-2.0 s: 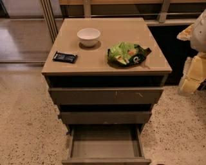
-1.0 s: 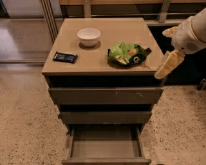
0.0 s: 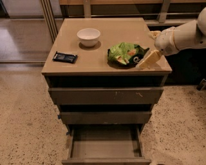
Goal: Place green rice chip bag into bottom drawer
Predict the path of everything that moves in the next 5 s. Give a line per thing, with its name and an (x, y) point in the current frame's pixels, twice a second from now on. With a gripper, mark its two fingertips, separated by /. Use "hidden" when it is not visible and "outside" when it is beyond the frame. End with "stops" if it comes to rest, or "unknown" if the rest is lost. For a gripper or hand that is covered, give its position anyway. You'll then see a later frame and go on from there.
green rice chip bag: (127, 54) (127, 54) (126, 54) (125, 55) (126, 58) (129, 63) (136, 68) (140, 77) (141, 102) (141, 124) (139, 134)
robot gripper: (148, 34)/(136, 68) (146, 38)/(134, 67) (141, 44)/(134, 61) (138, 49)/(136, 56) (140, 50)/(137, 57) (145, 52)/(142, 58) (153, 54)/(150, 61) (157, 61)/(154, 68) (156, 87)/(154, 93) (156, 110)/(154, 116) (154, 121)/(151, 128)

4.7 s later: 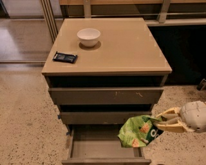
green rice chip bag: (141, 131) (136, 135) (128, 138) (126, 141) (124, 144) (119, 145) (116, 147) (117, 147) (117, 146) (116, 145) (114, 143)
robot gripper: (155, 118)/(154, 123) (150, 122)/(148, 129) (140, 127)/(138, 132) (138, 130)/(136, 136) (136, 133)/(134, 139) (129, 136)/(128, 141) (127, 138)/(125, 143) (125, 139)/(124, 144) (124, 138)/(123, 143) (123, 137)/(122, 142) (121, 136)/(120, 141)

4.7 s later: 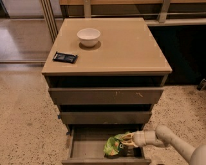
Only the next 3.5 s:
green rice chip bag: (115, 144) (113, 142) (112, 142) (111, 143) (109, 143) stops
robot gripper: (122, 137)/(121, 142) (120, 136)/(119, 140) (118, 135)/(118, 140) (117, 136)/(117, 140) (117, 137)/(117, 141) (118, 133)/(118, 146) (120, 130)/(120, 151) (121, 127)/(122, 155)

